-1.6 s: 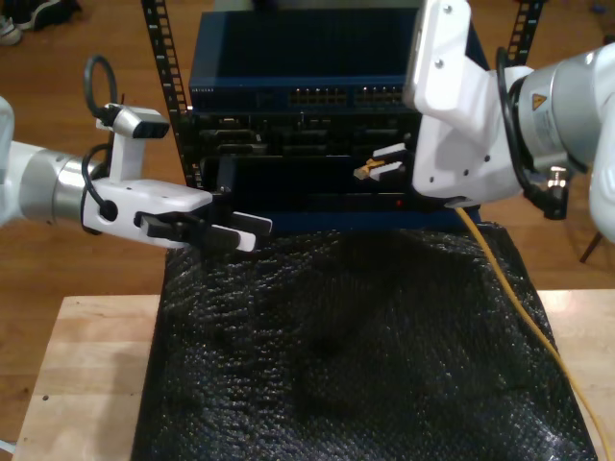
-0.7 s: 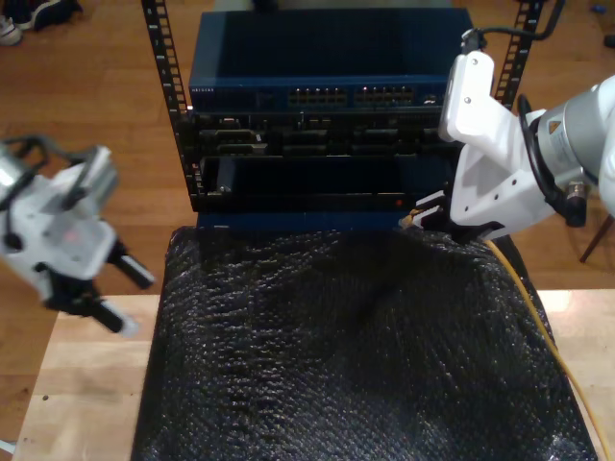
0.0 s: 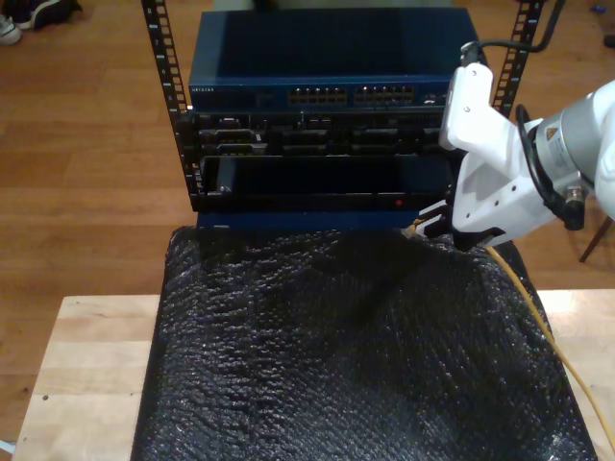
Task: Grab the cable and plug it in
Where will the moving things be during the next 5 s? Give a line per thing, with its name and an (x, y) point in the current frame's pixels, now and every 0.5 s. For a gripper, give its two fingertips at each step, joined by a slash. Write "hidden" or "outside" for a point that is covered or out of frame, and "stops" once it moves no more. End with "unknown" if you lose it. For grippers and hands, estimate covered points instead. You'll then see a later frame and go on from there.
yellow ethernet cable: (529, 303) (525, 305) (522, 306) (520, 307) (519, 308) (518, 309) (517, 310) (519, 308) (522, 303) (523, 299) (524, 292)
robot's right gripper: (432, 232)/(433, 225) (431, 241)/(433, 234) (431, 253)/(433, 246) (433, 263)/(434, 256) (433, 266)/(435, 259) (433, 268)/(434, 261) (432, 270)/(433, 262) (434, 272)/(435, 265) (433, 252)/(435, 244) (433, 225)/(434, 218) (429, 174)/(430, 166)

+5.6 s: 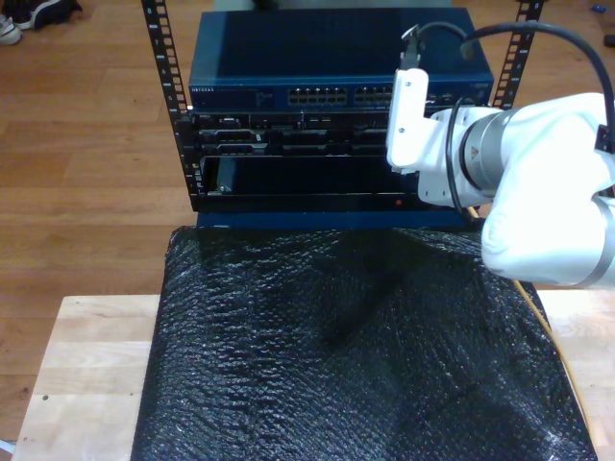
yellow ethernet cable: (522, 291) (524, 293) (522, 287) (517, 285) (505, 288) (500, 283) (496, 278) (497, 275) (500, 274) (507, 269) (509, 269)
robot's right gripper: (417, 171)/(418, 163) (413, 178)/(413, 170) (406, 151)/(407, 143) (405, 151)/(405, 143) (380, 162)/(379, 154) (373, 144)/(372, 136) (378, 133)/(378, 126) (385, 125)/(385, 118) (391, 124)/(392, 117) (415, 120)/(416, 114) (418, 119)/(419, 113)

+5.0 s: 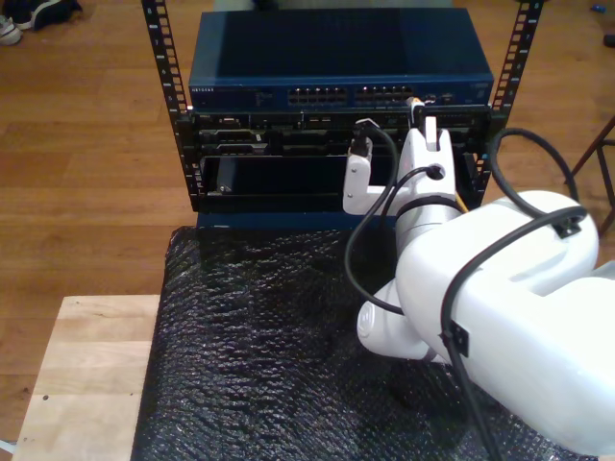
robot's right gripper: (418, 119)/(419, 113) (419, 127)/(420, 122) (434, 124)/(435, 118) (433, 116)/(434, 110) (425, 115)/(425, 109) (421, 110)/(422, 105) (417, 110)/(418, 104) stops

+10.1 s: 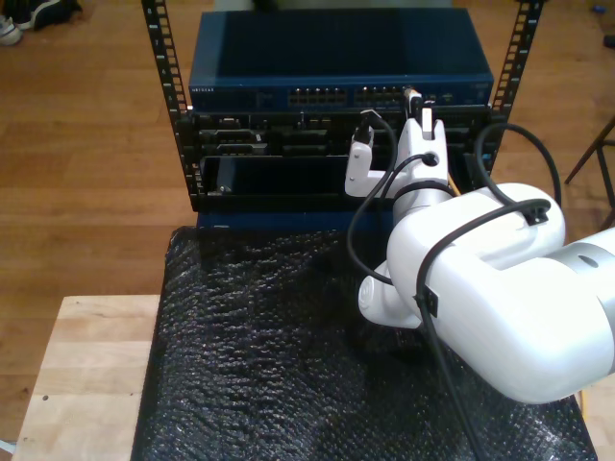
robot's right gripper: (415, 109)/(416, 104) (414, 109)/(415, 104) (414, 108)/(415, 103) (410, 103)/(411, 97) (412, 101)/(416, 86) (419, 136)/(425, 111) (462, 163)/(472, 126) (597, 178)/(613, 118) outside outside outside

